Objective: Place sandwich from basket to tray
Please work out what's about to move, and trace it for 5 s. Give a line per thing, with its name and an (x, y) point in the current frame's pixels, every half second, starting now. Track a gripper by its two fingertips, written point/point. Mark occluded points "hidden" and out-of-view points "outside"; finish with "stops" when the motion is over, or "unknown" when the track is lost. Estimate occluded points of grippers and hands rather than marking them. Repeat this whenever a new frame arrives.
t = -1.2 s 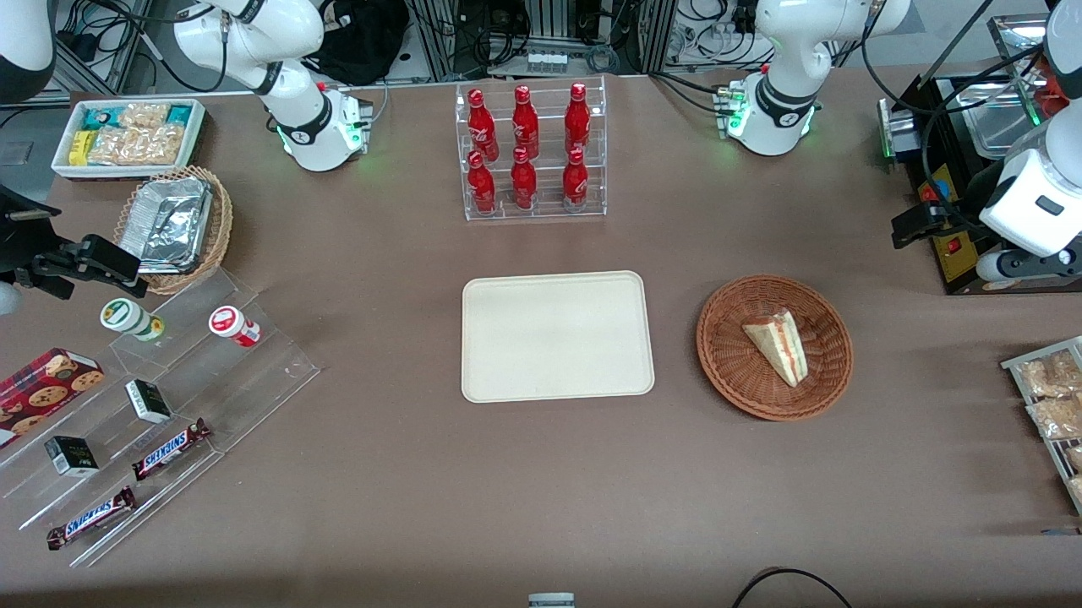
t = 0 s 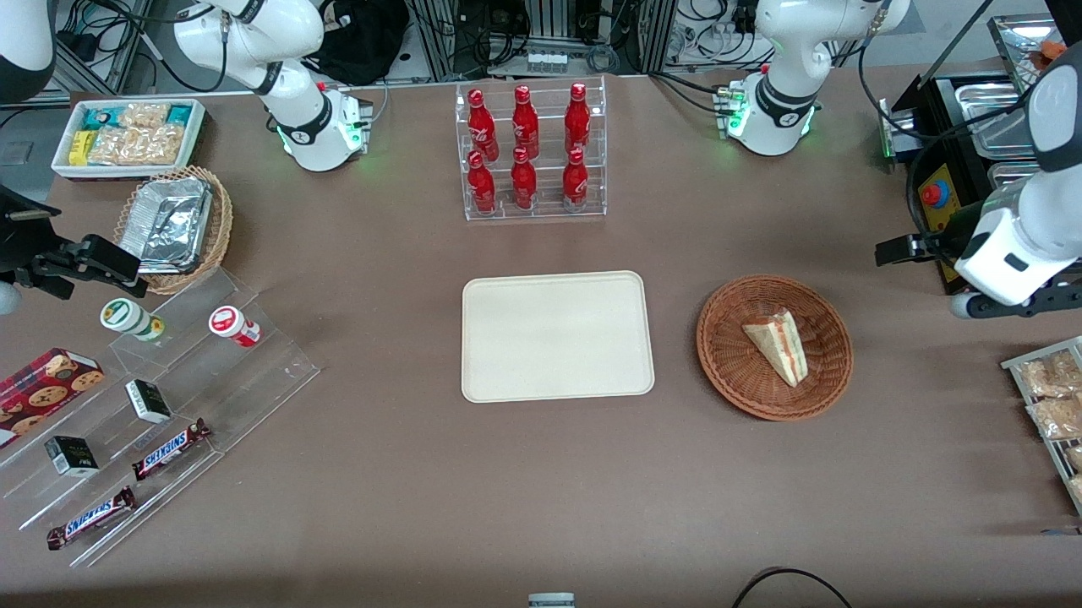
triangular sandwich: (779, 346) (779, 346) (779, 346) (779, 346) (779, 346) (779, 346) (779, 346) (780, 346) (781, 346) (754, 340) (689, 348)
gripper: (880, 259)/(942, 251) (855, 275)/(912, 268) (830, 297)/(883, 291) (798, 310)/(847, 301) (771, 323)/(816, 307) (765, 334)/(803, 311) (763, 338)/(798, 312) (764, 334)/(790, 315) (776, 329)/(782, 325) (756, 309)/(762, 306) (695, 312)/(702, 310)

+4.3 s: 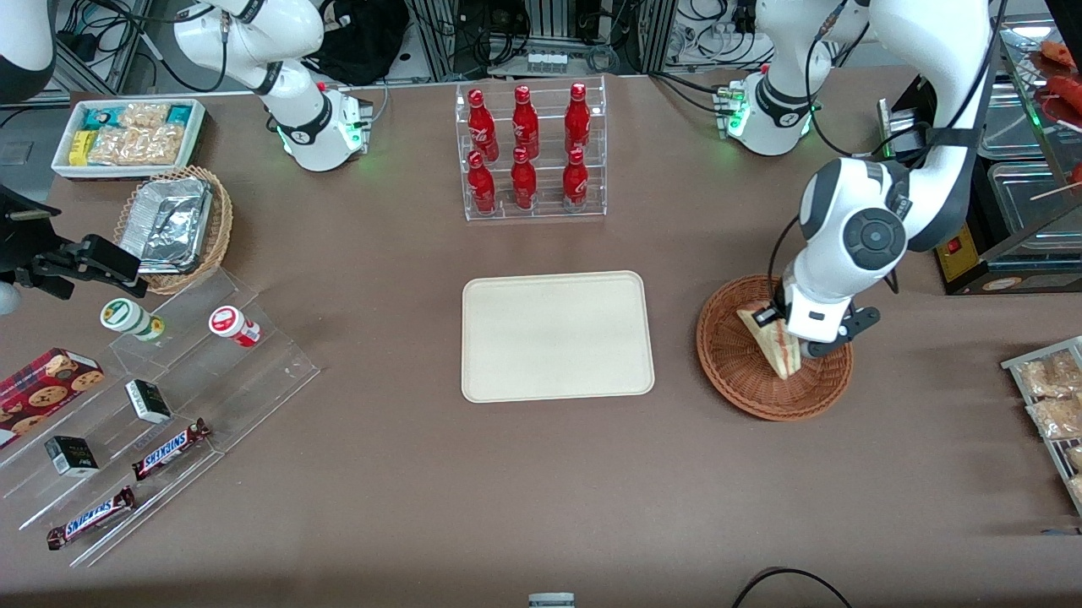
triangular sandwich: (774, 338) (710, 345) (645, 353) (591, 348) (564, 339) stops
gripper: (769, 318)/(774, 314) (719, 309)/(726, 306) (640, 322)/(647, 320) (585, 314)/(591, 312) (553, 305)/(559, 303) (556, 312)/(562, 311) (546, 316)/(572, 310) (546, 302)/(594, 292) (621, 316)/(672, 301) (711, 315)/(766, 305) (788, 270)/(847, 266)

